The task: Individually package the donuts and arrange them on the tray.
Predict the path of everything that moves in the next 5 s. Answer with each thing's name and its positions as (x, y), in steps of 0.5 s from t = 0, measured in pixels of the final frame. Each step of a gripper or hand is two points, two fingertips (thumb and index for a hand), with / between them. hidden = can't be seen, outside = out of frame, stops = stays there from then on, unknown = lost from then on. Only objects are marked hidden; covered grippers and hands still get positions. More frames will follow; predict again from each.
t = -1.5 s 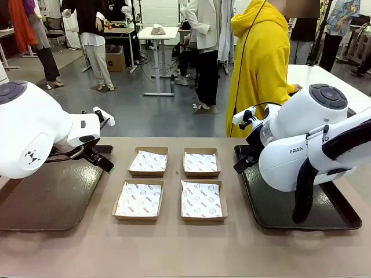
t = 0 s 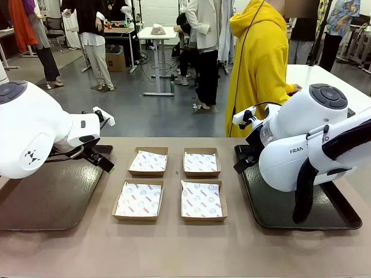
chocolate glazed donut: hidden hidden hidden hidden (291, 94) (271, 94) (246, 94) (221, 93) (195, 93) (192, 101) (191, 106)
yellow sprinkled donut: hidden hidden hidden hidden (287, 101) (262, 98) (231, 94) (200, 90) (173, 90) (167, 97) (163, 103)
red glazed donut: hidden hidden hidden (311, 96) (311, 97) (285, 98) (252, 99) (219, 100) (189, 100) (185, 108) (186, 115)
dark sprinkled donut: hidden hidden hidden (308, 102) (308, 104) (277, 103) (238, 100) (198, 97) (168, 97) (162, 105) (158, 114)
small black serving tray: hidden hidden hidden (301, 103) (300, 104) (274, 103) (242, 101) (209, 99) (180, 100) (174, 108) (172, 116)
hand on the left: (301, 87)/(303, 91) (306, 94)/(307, 99) (310, 101)/(311, 107) (311, 107)/(311, 114) (298, 111)/(295, 117) (263, 106)/(259, 111) (222, 99)/(218, 103) (181, 92)/(177, 94) (152, 91)/(148, 93) (144, 99)/(140, 101) (136, 107)/(132, 110)
hand on the right: outside outside outside outside outside outside outside (237, 100)/(243, 103) (210, 101)/(216, 104) (209, 108)/(215, 112) (212, 112)/(219, 116)
robot's left gripper: (111, 171)/(92, 158) (109, 168)/(90, 156) (93, 164)/(73, 150) (72, 166)/(52, 149) (77, 167)/(57, 152) (70, 142)/(60, 154) (36, 129)/(34, 156) (11, 129)/(11, 158) outside stops
robot's right gripper: (256, 157)/(237, 171) (256, 158)/(236, 171) (280, 153)/(258, 164) (321, 154)/(298, 173) (318, 157)/(295, 174) (320, 149)/(308, 135) (366, 161)/outside outside outside stops

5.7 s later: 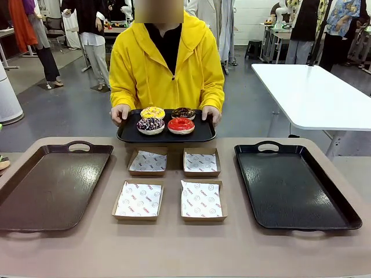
chocolate glazed donut: (183, 114) (184, 111) (192, 108) (198, 105) (198, 104) (197, 103) (197, 102) stops
yellow sprinkled donut: (152, 114) (154, 111) (162, 107) (170, 103) (170, 103) (170, 102) (169, 101) stops
red glazed donut: (181, 126) (183, 122) (190, 118) (196, 114) (195, 113) (195, 112) (195, 110) (195, 109) stops
dark sprinkled donut: (151, 126) (152, 123) (161, 118) (168, 113) (168, 112) (168, 111) (168, 110) stops
small black serving tray: (166, 126) (168, 123) (176, 118) (183, 114) (183, 113) (183, 112) (183, 111) (183, 110) stops
hand on the left: (124, 119)/(120, 123) (125, 116)/(122, 120) (136, 114)/(132, 117) (143, 111)/(139, 114) (143, 110)/(139, 113) (144, 110)/(140, 112) stops
hand on the right: (204, 119)/(213, 123) (203, 116)/(214, 120) (211, 114)/(221, 117) (222, 113)/(228, 115) (221, 112)/(227, 115) (220, 112)/(226, 114) (219, 112)/(226, 113) (219, 112)/(225, 113) (220, 111)/(226, 113) (220, 111)/(226, 112) outside
robot's right gripper: outside outside outside (315, 132)/(304, 103) (275, 140)/(251, 125) (266, 145)/(239, 136) (267, 145)/(241, 135) (267, 145)/(240, 135) (244, 145)/(219, 140) (228, 147)/(205, 147) (225, 150)/(202, 150)

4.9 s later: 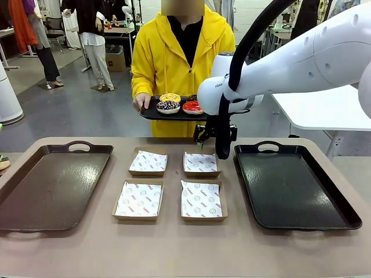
paper-lined cardboard box: (202, 162) (202, 162) (202, 162) (202, 162) (202, 162) (202, 162) (203, 156) (203, 145) (202, 125) (201, 117) (201, 116)
hand on the left: (146, 108)/(141, 110) (145, 108)/(140, 110) (146, 109)/(140, 111) (146, 109)/(140, 111) (146, 110)/(140, 112) (146, 111)/(140, 113) (145, 111)/(140, 113) (144, 111)/(139, 112) (144, 110)/(138, 112) (148, 102)/(142, 107) (170, 95)/(172, 100)
robot's right gripper: (224, 150)/(201, 149) (228, 155)/(206, 155) (230, 156)/(207, 156) (225, 159)/(212, 159) (222, 161)/(213, 160) (217, 161)/(217, 161) (218, 158)/(218, 158) (220, 142)/(220, 142) (220, 115)/(220, 115) (219, 112)/(219, 112) (219, 111)/(219, 111)

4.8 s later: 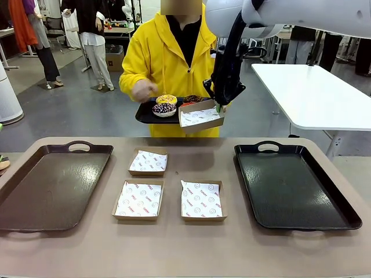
paper-lined cardboard box: (201, 116) (201, 116) (201, 116) (202, 117) (201, 119) (207, 118) (236, 122) (265, 126) (275, 134) (278, 139) (278, 139)
chocolate glazed donut: (193, 101) (193, 101) (189, 95) (189, 101) (197, 118) (204, 118) (232, 123) (260, 127) (269, 135) (272, 141) (272, 140)
yellow sprinkled donut: (166, 100) (166, 102) (168, 102) (169, 103) hidden (172, 104) (166, 105) (161, 105) (161, 104) (166, 102) (172, 100)
red glazed donut: (190, 109) (190, 111) hidden hidden hidden hidden hidden (186, 114) (188, 112) (192, 110) (198, 109)
dark sprinkled donut: (164, 110) (165, 112) (166, 112) (168, 114) (170, 115) (171, 113) (165, 114) (160, 115) (161, 114) (166, 111) (171, 109)
small black serving tray: (179, 111) (180, 112) (181, 113) (183, 114) (185, 115) (185, 114) (180, 114) (174, 115) (175, 114) (180, 112) (185, 110)
hand on the left: (157, 90)/(150, 100) (191, 102)/(204, 100) (182, 96)/(202, 92) (177, 102)/(203, 99) (179, 119)/(200, 116) (156, 95)/(149, 103) (146, 103)/(140, 108) (136, 110)/(132, 114) (136, 110)/(132, 113) (141, 107)/(137, 110) (147, 104)/(143, 108)
hand on the right: (217, 109)/(224, 112) (218, 109)/(225, 112) (219, 110)/(225, 113) (220, 110)/(226, 114) (222, 112)/(228, 115) (223, 113)/(229, 115) (217, 113)/(224, 114) (211, 114)/(219, 114) (212, 113)/(220, 113) (216, 112)/(223, 112) (221, 111)/(228, 112)
robot's left gripper: outside outside outside outside outside outside (8, 128)/(6, 156) (53, 106)/(37, 127) (100, 114)/(74, 124) (122, 126)/(96, 131) (138, 143)/(114, 146)
robot's right gripper: (219, 112)/(219, 112) (219, 111)/(219, 111) (219, 111)/(219, 111) (219, 111)/(219, 111) (219, 111)/(219, 111) (219, 111)/(219, 111) (227, 111)/(227, 111) (282, 118)/(281, 118) (296, 136)/(296, 136) stops

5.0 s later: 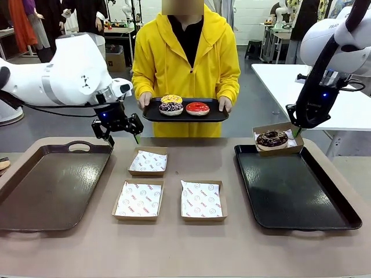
paper-lined cardboard box: (278, 139) (278, 139) (278, 139) (277, 141) (271, 145) (267, 147) (265, 147) (264, 148) (261, 152) (259, 155) (260, 156)
chocolate glazed donut: (272, 140) (272, 140) (272, 140) (271, 142) (265, 147) (261, 148) (261, 148) (260, 150) (257, 154) (256, 157) (256, 157)
robot's left gripper: (138, 143)/(114, 146) (141, 148)/(117, 151) (140, 148)/(116, 151) (140, 148)/(116, 151) (144, 151)/(121, 152) (143, 152)/(120, 152) (143, 152)/(120, 153) (144, 153)/(120, 153) (144, 158)/(121, 158) stops
robot's right gripper: (295, 136)/(295, 136) (295, 136)/(295, 136) (295, 136)/(295, 136) (295, 138)/(295, 137) (287, 144)/(287, 144) (281, 144)/(281, 144) (281, 144)/(281, 144) (280, 144)/(280, 144) (277, 147)/(277, 147) (275, 151)/(275, 151) (275, 152)/(275, 152)

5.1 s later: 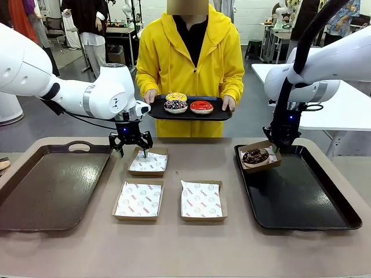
paper-lined cardboard box: (148, 162) (148, 162) (148, 162) (148, 162) (148, 160) (147, 142) (147, 131) stops
yellow sprinkled donut: (176, 98) (176, 98) (176, 98) (176, 98) (175, 98) (174, 98) (175, 100) (172, 91) (163, 102) (154, 118) (151, 128)
hand on the left: (152, 102)/(148, 105) (152, 102)/(148, 105) (151, 102)/(147, 105) (151, 102)/(147, 105) (151, 101)/(147, 105) (159, 88)/(153, 99) (165, 101)/(178, 100) (164, 93)/(179, 89) (151, 103)/(173, 100) (157, 117)/(164, 118) (164, 107)/(158, 111)
robot's left gripper: (146, 156)/(123, 157) (143, 157)/(125, 158) (137, 159)/(132, 159) (135, 159)/(134, 159) (135, 158)/(134, 158) (132, 136)/(131, 136) (131, 125)/(130, 125) stops
robot's right gripper: (276, 152)/(275, 152) (281, 154)/(271, 153) (284, 153)/(268, 151) (289, 152)/(265, 150) (289, 151)/(265, 147) (315, 143)/(298, 128) (361, 148)/(358, 125) outside outside stops

